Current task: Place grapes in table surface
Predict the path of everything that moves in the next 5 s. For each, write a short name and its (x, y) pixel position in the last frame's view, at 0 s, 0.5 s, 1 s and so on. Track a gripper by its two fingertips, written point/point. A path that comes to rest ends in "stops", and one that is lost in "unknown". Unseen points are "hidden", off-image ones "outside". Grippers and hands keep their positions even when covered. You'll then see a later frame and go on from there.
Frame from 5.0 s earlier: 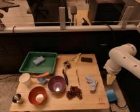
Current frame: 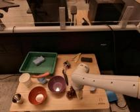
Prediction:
bunch of dark red grapes: (74, 93) (75, 93) (75, 94) (75, 94) (75, 94) (76, 95) (76, 95) (76, 95) (76, 96) stops
robot's right gripper: (79, 97)/(71, 83) (79, 98)/(70, 84) (78, 99)/(70, 85) (78, 100)/(69, 86) (77, 101)/(68, 88) (77, 102)/(68, 89) (76, 102)/(68, 91) (74, 99)/(70, 93) (73, 97)/(72, 96) stops

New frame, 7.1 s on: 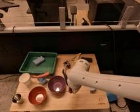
bunch of dark red grapes: (74, 88) (75, 84) (76, 85) (76, 88) (76, 91) (76, 92) (76, 93) stops
robot's right gripper: (71, 89)/(70, 88) (72, 83)/(71, 82) (73, 84)/(72, 83) (73, 88)/(72, 87) (72, 92)/(72, 91) (75, 97)/(69, 90) (77, 100)/(67, 88) (77, 100)/(66, 89) stops

